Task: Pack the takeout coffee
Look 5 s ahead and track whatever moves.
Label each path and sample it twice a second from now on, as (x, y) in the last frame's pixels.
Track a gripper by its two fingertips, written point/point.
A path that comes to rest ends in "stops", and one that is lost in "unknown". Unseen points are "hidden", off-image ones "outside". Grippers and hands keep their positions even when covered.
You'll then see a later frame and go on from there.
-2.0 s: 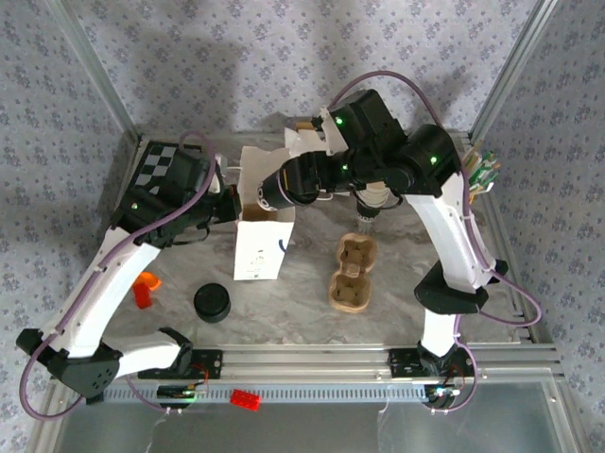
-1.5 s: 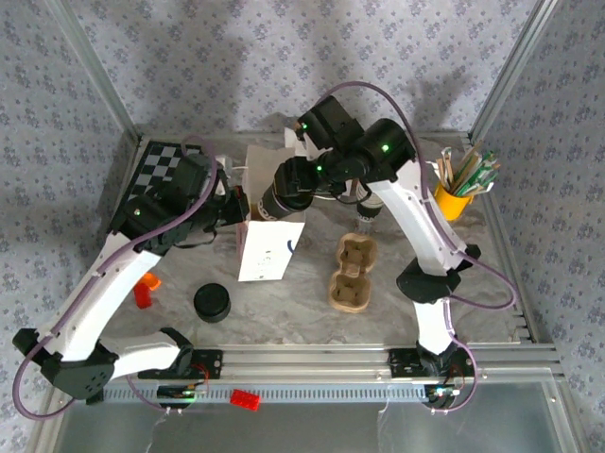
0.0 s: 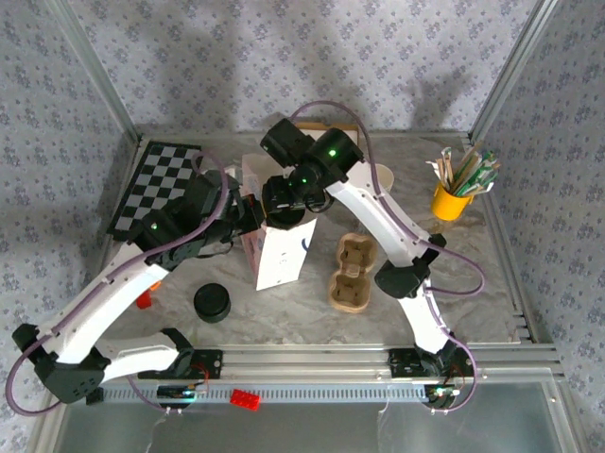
black lidded coffee cup: (285, 211) (282, 213) (279, 215) (276, 218) (274, 220) (273, 221) (273, 224) (274, 228) (275, 232) (276, 235) (278, 237)
robot's left gripper: (259, 210)/(259, 210) (259, 211)/(259, 211) (248, 213)/(253, 211) (220, 207)/(231, 201) (202, 180)/(217, 171) (221, 181)/(238, 171) (232, 188)/(236, 185) (240, 194)/(244, 192) (240, 196)/(243, 193) (237, 197)/(240, 194) (234, 199)/(237, 196)
robot's right gripper: (274, 206)/(300, 203) (274, 207)/(300, 204) (268, 215)/(294, 211) (264, 221)/(289, 216) (261, 225)/(286, 219) (261, 228)/(286, 221) (264, 224)/(289, 218) (265, 220)/(288, 216) (263, 224)/(287, 219) (264, 230)/(287, 225) (267, 240)/(290, 234)

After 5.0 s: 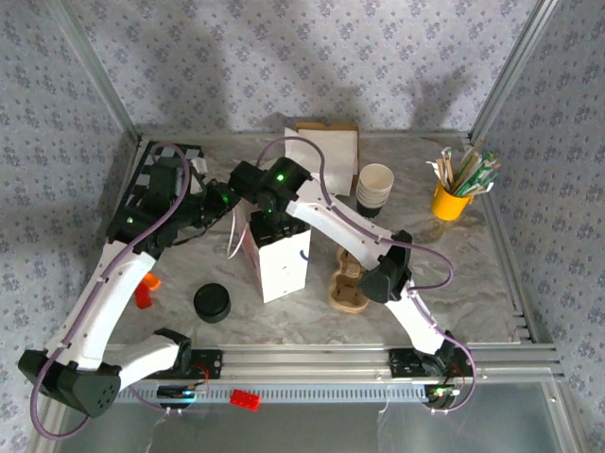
robot's left gripper: (234, 199)/(237, 196) (233, 199)/(236, 196) (230, 203)/(235, 199) (233, 204)/(237, 200) (231, 205)/(236, 201) (232, 205)/(237, 201) (232, 206)/(237, 202) (231, 208)/(237, 203) (232, 208)/(238, 204) (231, 208)/(238, 203) (221, 201)/(230, 195)
robot's right gripper: (267, 240)/(290, 234) (269, 241)/(293, 235) (277, 250)/(301, 242) (275, 247)/(299, 241) (276, 251)/(299, 244) stops

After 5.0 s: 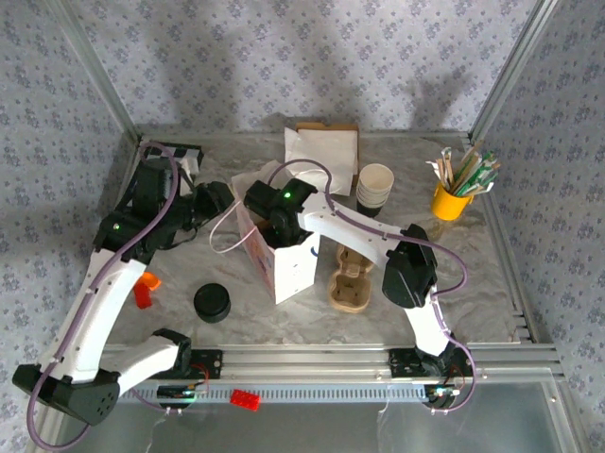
robot's left gripper: (222, 201)/(230, 195) (214, 204)/(223, 198) (218, 209)/(227, 203) (221, 210)/(230, 204) (220, 210)/(230, 204) (223, 211)/(233, 205) (216, 200)/(228, 193) (222, 190)/(239, 182) (223, 189)/(235, 183) stops
robot's right gripper: (278, 254)/(300, 248) (278, 255)/(300, 248) (278, 254)/(300, 248) (278, 254)/(299, 247) (278, 253)/(300, 247) (278, 253)/(300, 247) (276, 252)/(300, 245) (275, 252)/(300, 245) (274, 252)/(303, 243) (274, 251)/(308, 240) (275, 250)/(309, 239)

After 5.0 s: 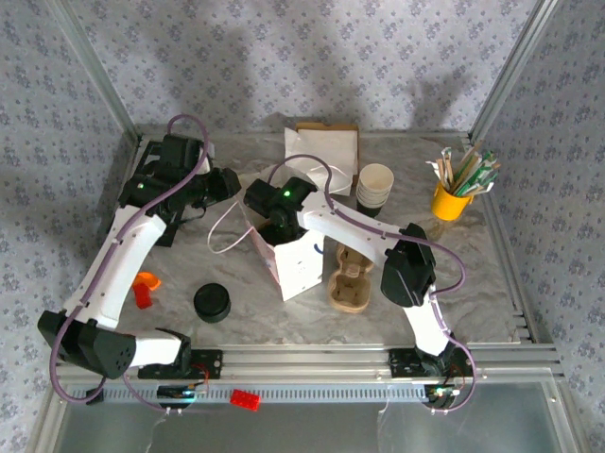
robot's left gripper: (223, 189)/(234, 184) (223, 189)/(234, 184) (224, 189)/(235, 185) (224, 189)/(235, 184) (225, 188)/(235, 184) (225, 187)/(235, 182) (226, 185)/(237, 180) (225, 179)/(238, 174) (215, 170)/(233, 164) (189, 188)/(210, 182) (191, 194)/(212, 188)
robot's right gripper: (275, 250)/(309, 239) (275, 249)/(309, 239) (273, 248)/(308, 236) (272, 243)/(307, 232) (270, 236)/(307, 225) (270, 232)/(307, 221) (270, 221)/(302, 211) (275, 209)/(303, 200) (316, 181)/(347, 176) (409, 180)/(439, 189) (458, 193)/(476, 205)

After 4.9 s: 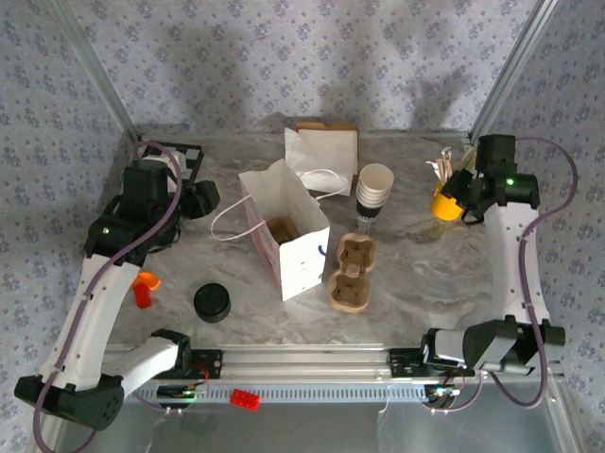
green wrapped straw: hidden hidden hidden (468, 180) (464, 182) (458, 179) (451, 167) (410, 155) (324, 159) (288, 193) (281, 230)
robot's right gripper: (452, 191)/(473, 205) (460, 189)/(473, 198) (461, 183)/(472, 190) (463, 181)/(470, 185) (463, 184)/(467, 185) (461, 172)/(462, 173) (458, 161)/(458, 161) (422, 137)/(423, 137) (337, 144)/(337, 144) (311, 179)/(312, 178) (304, 169)/(322, 165)

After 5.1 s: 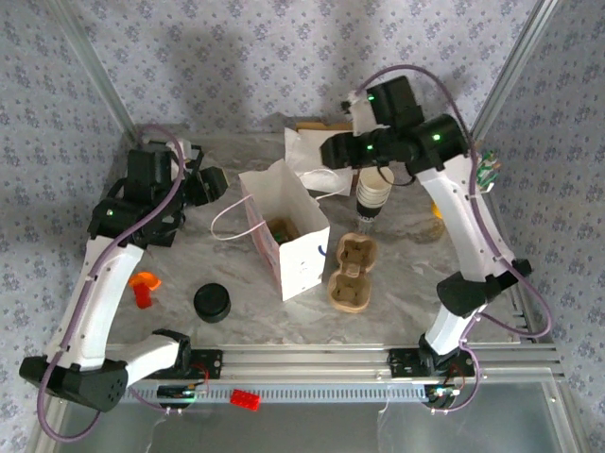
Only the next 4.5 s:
stack of paper cups: (373, 192) (373, 192) (373, 192) (378, 191) (409, 187) stops
robot's left gripper: (197, 186)/(219, 178) (203, 184)/(225, 176) (202, 184)/(225, 176) (201, 183)/(224, 176) (202, 183)/(226, 177) (199, 176)/(224, 170) (187, 181)/(213, 174) (187, 186)/(214, 179) (180, 184)/(208, 176) (180, 182)/(208, 175)
robot's right gripper: (323, 157)/(342, 155) (365, 166)/(385, 168) (358, 181)/(373, 181) (364, 181)/(370, 180) (398, 174)/(407, 174) (385, 160)/(405, 160) (339, 179)/(359, 183) (335, 188)/(357, 194) (333, 190)/(352, 196) (340, 191)/(343, 192)

